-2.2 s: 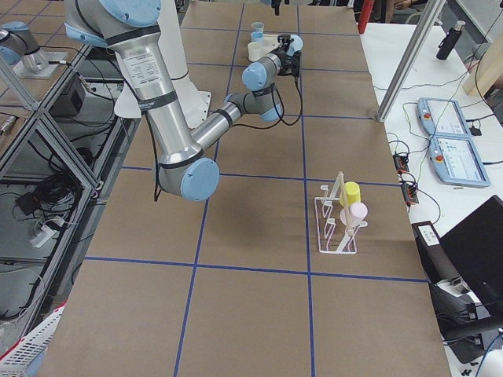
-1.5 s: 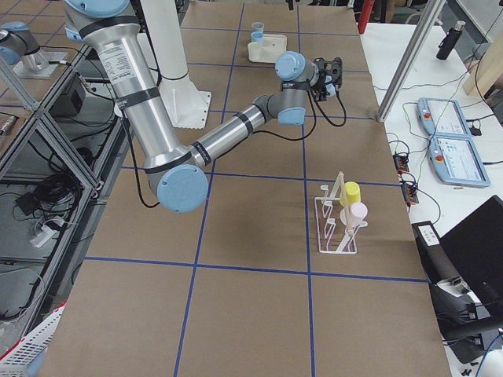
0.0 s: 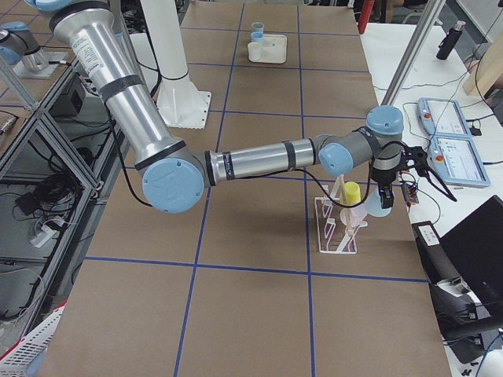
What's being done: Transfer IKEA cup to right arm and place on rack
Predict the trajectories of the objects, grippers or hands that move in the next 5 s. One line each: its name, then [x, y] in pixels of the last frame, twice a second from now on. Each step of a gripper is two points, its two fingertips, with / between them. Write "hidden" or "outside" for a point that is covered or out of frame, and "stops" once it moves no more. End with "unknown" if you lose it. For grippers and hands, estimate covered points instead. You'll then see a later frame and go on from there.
pale blue cup: [378, 203] [374, 213] [371, 222] [367, 225] [365, 227] [362, 230] stops
robot's left gripper: [301, 0]/[305, 4] outside/[301, 3] outside/[295, 3] outside/[289, 5] [280, 0]/[285, 7] [274, 5]/[279, 13] [266, 7]/[268, 16] [260, 8]/[260, 16] [260, 14]/[259, 21] [257, 19]/[256, 25] [256, 22]/[255, 27]
robot's right gripper: [381, 191]/[385, 208] [379, 205]/[382, 222] [374, 209]/[378, 226] [370, 214]/[373, 231] [367, 217]/[370, 234] [362, 215]/[365, 234] [366, 199]/[371, 222] [364, 163]/[367, 186] [327, 140]/[325, 161] [305, 127]/[302, 147] [297, 123]/[295, 143]

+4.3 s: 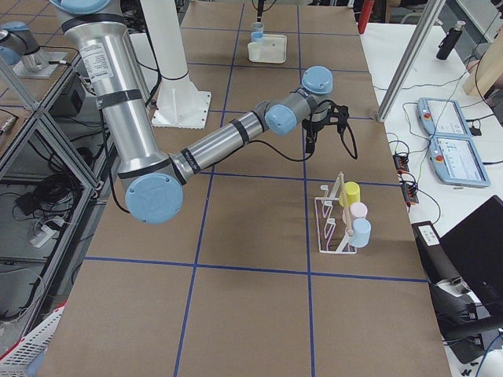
grey cup: [258, 29] [258, 29] [258, 29] [262, 25] [271, 17] [277, 14] [274, 23] [269, 22] [265, 20] [263, 17] [261, 14]
robot's left gripper: [259, 16]/[258, 23] [257, 21]/[255, 27] [256, 26]/[255, 28] [259, 22]/[259, 23] [269, 8]/[269, 8] [273, 10]/[273, 10] [271, 20]/[271, 20] [265, 30]/[265, 30] [258, 24]/[259, 24] [255, 18]/[255, 18] [252, 15]/[253, 15]
robot's right gripper: [311, 130]/[308, 151] [300, 125]/[297, 145] [296, 122]/[294, 141] [292, 118]/[289, 137] [291, 100]/[287, 120] [289, 80]/[283, 101] [285, 60]/[278, 82] [277, 44]/[271, 66] [269, 31]/[265, 53] [263, 17]/[260, 40] [259, 10]/[257, 32]

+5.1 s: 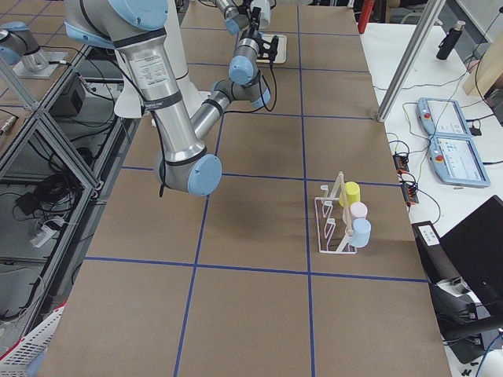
grey cup: [261, 13] [259, 12] [257, 12] [264, 19] [270, 26] [278, 39] [285, 65] [294, 89] [305, 109] [316, 128] [316, 149]
robot's left gripper: [252, 14]/[252, 14] [249, 12]/[250, 12] [248, 11]/[248, 11] [245, 12]/[250, 9] [243, 19]/[259, 5] [252, 31]/[264, 16] [267, 33]/[274, 23] [269, 32]/[271, 27] [277, 26]/[278, 26] [279, 24]/[280, 25] [281, 18]/[281, 23]
robot's right gripper: [259, 10]/[256, 32] [259, 4]/[256, 27] [259, 3]/[257, 24] [259, 6]/[257, 22] [264, 12]/[263, 28] [279, 36]/[278, 53] [289, 64]/[289, 81] [295, 82]/[297, 99] [306, 98]/[309, 115] [315, 119]/[318, 135] [317, 141]/[320, 156]

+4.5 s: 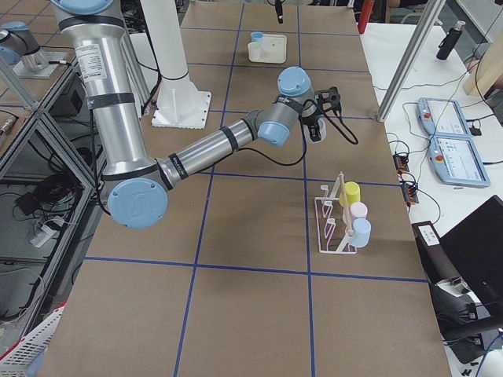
grey cup: [317, 130] [316, 151] [317, 168] [319, 174] [321, 180] [322, 185] [323, 190] [323, 192] stops
robot's left gripper: [280, 23]/[280, 25] [281, 18]/[281, 22] [280, 17]/[280, 22] [277, 17]/[278, 22] [275, 16]/[276, 22] [274, 16]/[274, 22] [271, 16]/[272, 22] [265, 19]/[267, 26] [260, 24]/[262, 32] [255, 27]/[256, 35] [252, 30]/[253, 39]
robot's right gripper: [315, 121]/[318, 137] [317, 143]/[320, 158] [316, 161]/[320, 175] [317, 169]/[321, 183] [322, 170]/[326, 185] [323, 176]/[327, 191] [324, 180]/[328, 194] [324, 181]/[327, 195] [323, 175]/[328, 193] [322, 163]/[327, 183] [316, 152]/[321, 172]

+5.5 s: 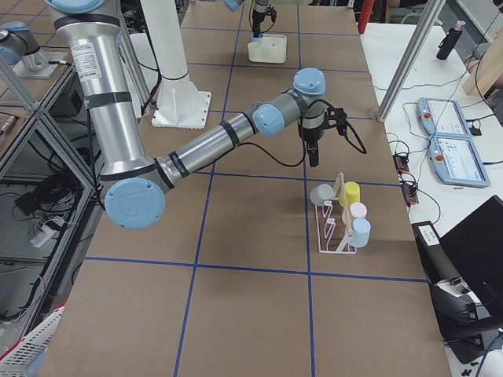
blue cup: [257, 38] [260, 33] [264, 28] [270, 24] [273, 21] [269, 21] [265, 20] [262, 13] [259, 9] [256, 8] [253, 10]
robot's left gripper: [253, 34]/[253, 42] [254, 36]/[254, 36] [261, 23]/[261, 23] [268, 19]/[268, 19] [273, 22]/[274, 22] [267, 28]/[268, 28] [259, 24]/[260, 23] [256, 15]/[256, 14] [249, 9]/[250, 8] [241, 4]/[242, 4] [239, 5]/[239, 4]
robot's right gripper: [310, 144]/[313, 164] [309, 142]/[311, 162] [306, 134]/[308, 154] [296, 115]/[294, 135] [290, 88]/[286, 109] [284, 64]/[279, 87] [276, 47]/[274, 71] [269, 24]/[268, 49] [259, 6]/[258, 30] outside/[254, 23] outside/[251, 22]

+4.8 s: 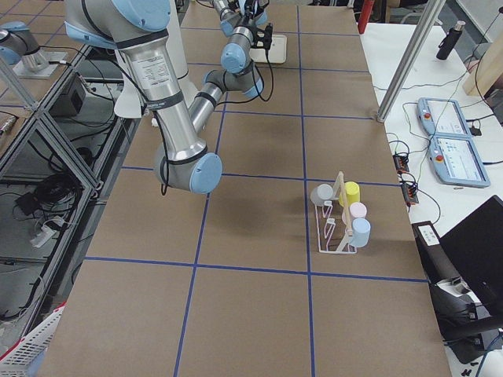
blue cup: [254, 9] [252, 10] [251, 10] [251, 10] [257, 12] [265, 14] [282, 39] [302, 70] [308, 106] [312, 144] [316, 181]
robot's left gripper: [240, 4]/[240, 4] [237, 5]/[238, 5] [237, 6]/[238, 6] [236, 8]/[239, 5] [240, 9]/outside [254, 11]/outside [264, 20]/[272, 10] [266, 22]/[274, 15] [269, 22]/[276, 16] [273, 20]/[280, 14] [278, 18]/[284, 14]
robot's right gripper: outside/[253, 22] outside/[248, 21] outside/[248, 18] outside/[248, 15] outside/[251, 15] [266, 8]/[266, 25] [278, 34]/[279, 51] [303, 64]/[304, 82] [318, 115]/[320, 132] [316, 156]/[321, 171] [318, 172]/[323, 187]

